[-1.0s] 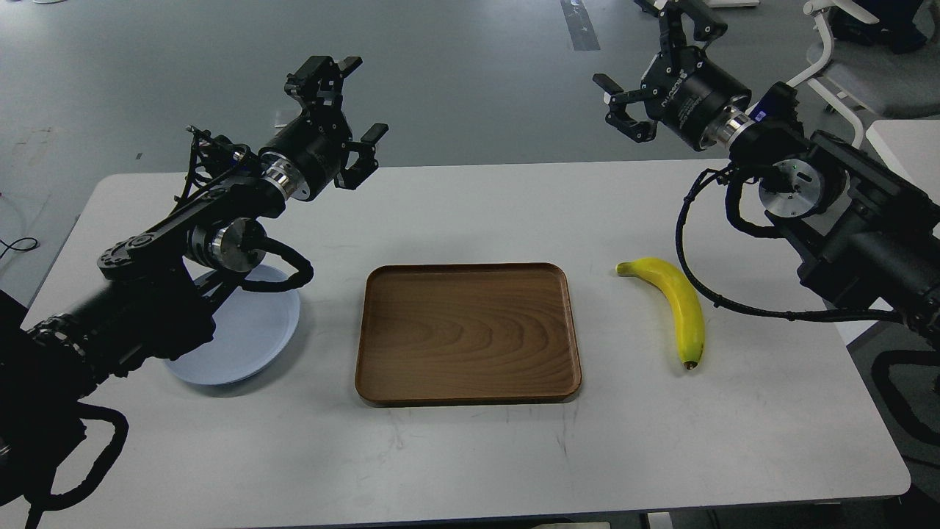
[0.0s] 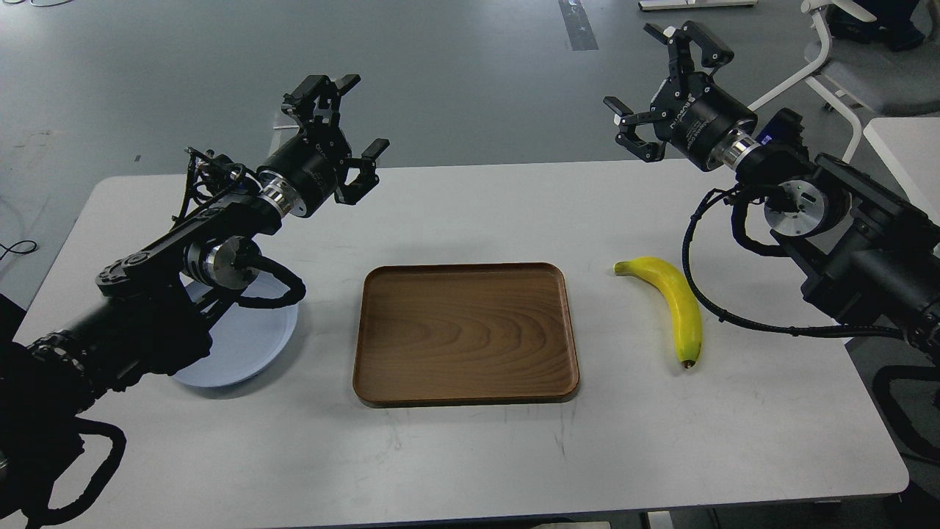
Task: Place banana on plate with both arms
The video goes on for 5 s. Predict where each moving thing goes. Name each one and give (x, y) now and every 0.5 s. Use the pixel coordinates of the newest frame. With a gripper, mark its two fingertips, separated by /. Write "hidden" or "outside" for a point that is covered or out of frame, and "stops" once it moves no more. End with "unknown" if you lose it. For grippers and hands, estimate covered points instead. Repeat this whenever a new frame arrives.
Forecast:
light blue plate: (226, 326) (226, 326) (226, 326) (226, 326) (226, 326) (226, 326) (226, 326) (226, 326) (220, 322) (270, 295) (373, 245)
robot's left gripper: (350, 74)/(380, 132) (349, 78)/(378, 136) (352, 91)/(379, 148) (358, 110)/(375, 166) (307, 158)/(263, 160) (179, 275)/(127, 273) (185, 309)/(138, 314) (182, 316)/(150, 319) (163, 319)/(163, 319) (163, 292)/(163, 292) (302, 209)/(302, 209)
robot's right gripper: (652, 25)/(612, 92) (642, 35)/(605, 101) (627, 32)/(590, 100) (625, 36)/(591, 104) (656, 43)/(620, 110) (658, 57)/(623, 122) (660, 59)/(626, 125) (661, 59)/(626, 125) (661, 65)/(627, 130) (665, 65)/(629, 130) (694, 51)/(655, 117)

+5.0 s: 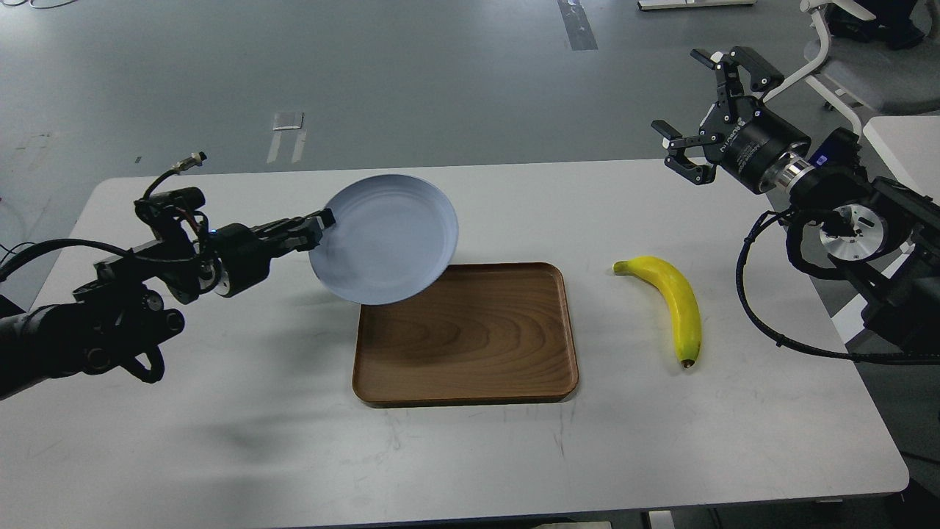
light blue plate: (383, 240) (494, 312) (475, 318) (486, 335) stops
yellow banana: (674, 301) (674, 301) (674, 301) (674, 301) (674, 301) (674, 301) (673, 302) (647, 300) (520, 274) (486, 301) (486, 315)
robot's left gripper: (326, 213)/(326, 213) (457, 276)/(457, 276) (431, 281)/(425, 280) (450, 291)/(415, 286) (351, 77)/(343, 123) (287, 51)/(303, 110) (282, 49)/(297, 108) (286, 54)/(301, 112) (287, 62)/(301, 119) (281, 63)/(296, 121) (289, 61)/(304, 118)
robot's right gripper: (698, 50)/(659, 115) (740, 43)/(698, 109) (760, 37)/(714, 104) (781, 21)/(732, 90) (745, 111)/(774, 143) (686, 272)/(721, 260) (665, 302)/(690, 297) (679, 304)/(679, 304) (538, 264)/(538, 264) (490, 324)/(514, 292) (483, 291)/(518, 263)

